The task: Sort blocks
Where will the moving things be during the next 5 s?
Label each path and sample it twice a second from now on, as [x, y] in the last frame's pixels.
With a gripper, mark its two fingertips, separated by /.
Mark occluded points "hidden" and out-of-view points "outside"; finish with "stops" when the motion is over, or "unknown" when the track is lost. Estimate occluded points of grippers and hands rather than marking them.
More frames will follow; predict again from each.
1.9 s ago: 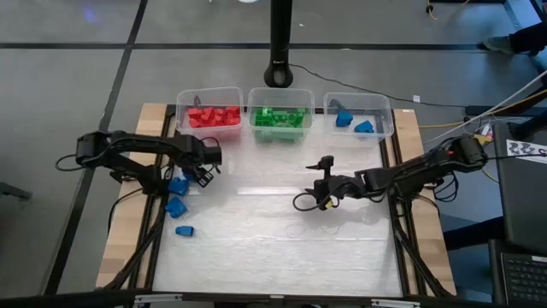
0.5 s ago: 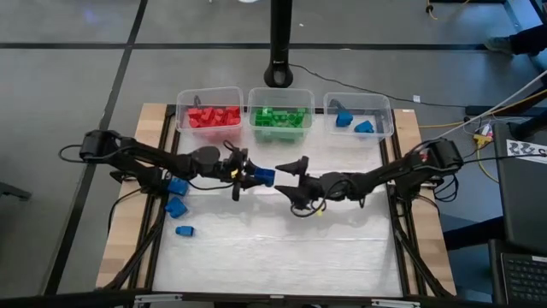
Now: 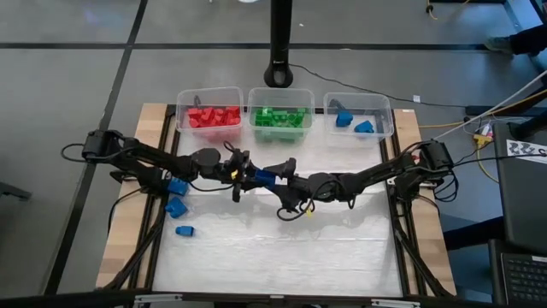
blue block: [265, 176] [264, 176] [295, 144] [322, 115] hidden hidden [339, 134] stops
robot's left gripper: [269, 177]/[268, 183] [270, 176]/[268, 183] [257, 161]/[258, 171] [242, 164]/[246, 174] [243, 169]/[246, 179] [243, 169]/[246, 179] [247, 165]/[248, 176] [224, 185]/[226, 200] [191, 224]/[191, 239] [187, 224]/[187, 238] [188, 225]/[189, 232]
robot's right gripper: [264, 184]/[263, 168] [263, 183]/[263, 171] [278, 163]/[280, 151] [329, 119]/[332, 106] [343, 118]/[349, 105] [339, 124]/[346, 105] [311, 170]/[311, 150] [303, 200]/[301, 181] [298, 203]/[296, 184] stops

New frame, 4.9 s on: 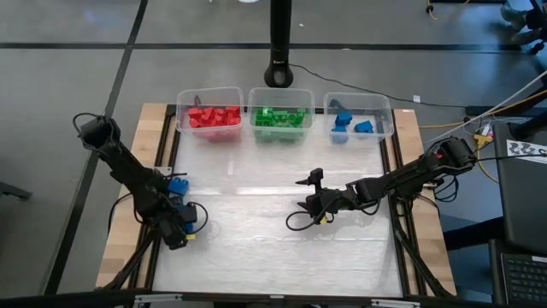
small blue block: [185, 229] [220, 222] [251, 192] [252, 190] [253, 188] [254, 187] [257, 184] [270, 165] [308, 128] hidden hidden
robot's left gripper: [187, 224]/[188, 233] [222, 221]/[222, 228] [257, 191]/[257, 199] [260, 187]/[259, 195] [260, 182]/[260, 189] [260, 182]/[260, 190] [257, 171]/[257, 184] [234, 156]/[237, 168] [231, 159]/[235, 170] stops
robot's right gripper: [297, 203]/[295, 183] [288, 201]/[287, 182] [268, 199]/[270, 184] [255, 195]/[257, 183] [249, 194]/[251, 182] [247, 192]/[248, 184] [248, 188]/[249, 179] [261, 169]/[262, 159] [302, 132]/[304, 119] [335, 115]/[339, 101] [344, 113]/[351, 99]

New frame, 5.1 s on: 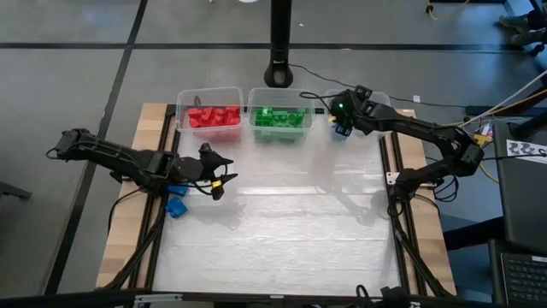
blue block: [178, 186] [178, 186] [178, 186] [178, 186] [178, 186] [182, 187] [201, 192] [220, 197] [236, 201] [239, 202] [242, 203]
robot's left gripper: [234, 161]/[238, 173] [234, 161]/[238, 173] [233, 161]/[238, 173] [222, 174]/[226, 185] [193, 179]/[198, 187] [180, 184]/[180, 185] [193, 187]/[193, 187] [237, 198]/[237, 198] [223, 204]/[223, 204] [228, 199]/[228, 199] [235, 210]/[235, 210]
robot's right gripper: [345, 113]/[352, 98] [342, 117]/[350, 101] [339, 111]/[346, 94] [309, 158]/[309, 139] [300, 184]/[298, 166] [297, 186]/[295, 169] [297, 188]/[294, 171] [295, 190]/[292, 173] [277, 195]/[276, 176] [256, 213]/[253, 195] [247, 213]/[247, 195]

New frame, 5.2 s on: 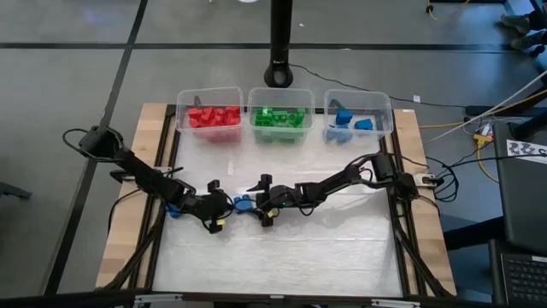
robot's right gripper: [246, 210]/[246, 192] [246, 210]/[245, 192] [244, 211]/[243, 189] [242, 212]/[241, 191] [237, 209]/[234, 188] [237, 211]/[234, 194] [236, 205]/[235, 201] [236, 201]/[235, 199] [235, 202]/[235, 199] [246, 197]/[243, 179] [245, 207]/[241, 186]

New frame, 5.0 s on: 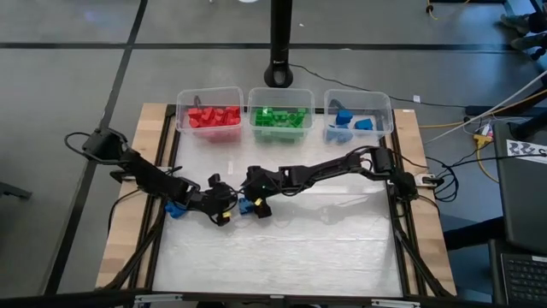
blue block: [247, 204] [248, 205] [248, 206] [249, 206] [249, 206] [250, 204] [254, 197] [261, 181] [303, 142] [334, 122] [348, 122]
robot's right gripper: [245, 207]/[241, 186] [248, 215]/[243, 194] [246, 215]/[242, 195] [248, 214]/[244, 194] [248, 211]/[245, 197] [250, 210]/[246, 196] [253, 204]/[249, 190] [261, 190]/[259, 175] [298, 149]/[298, 135] [348, 112]/[352, 97] [348, 114]/[355, 96]

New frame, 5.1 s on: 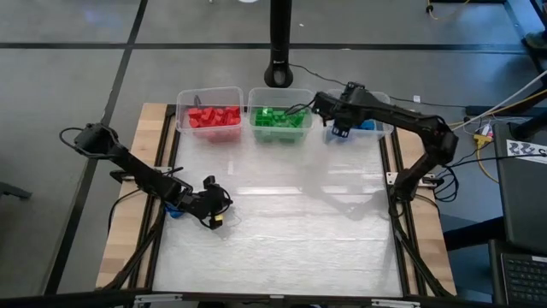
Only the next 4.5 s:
blue block: [175, 207] [175, 207] hidden hidden hidden hidden hidden hidden hidden [232, 222]
robot's left gripper: [233, 202]/[233, 202] [233, 201]/[233, 202] [213, 199]/[213, 199] [185, 202]/[185, 203] [177, 205]/[177, 205] [175, 207]/[175, 207] [178, 207]/[178, 207] [189, 208]/[189, 208] [228, 218]/[228, 218] [224, 232]/[224, 232]
robot's right gripper: [345, 116]/[352, 97] [288, 160]/[287, 140] [275, 192]/[270, 173] [270, 195]/[266, 177] [265, 193]/[262, 175] [264, 195]/[261, 175] [264, 195]/[261, 176] [264, 202]/[259, 183] [259, 202]/[255, 182] [247, 222]/[242, 202]

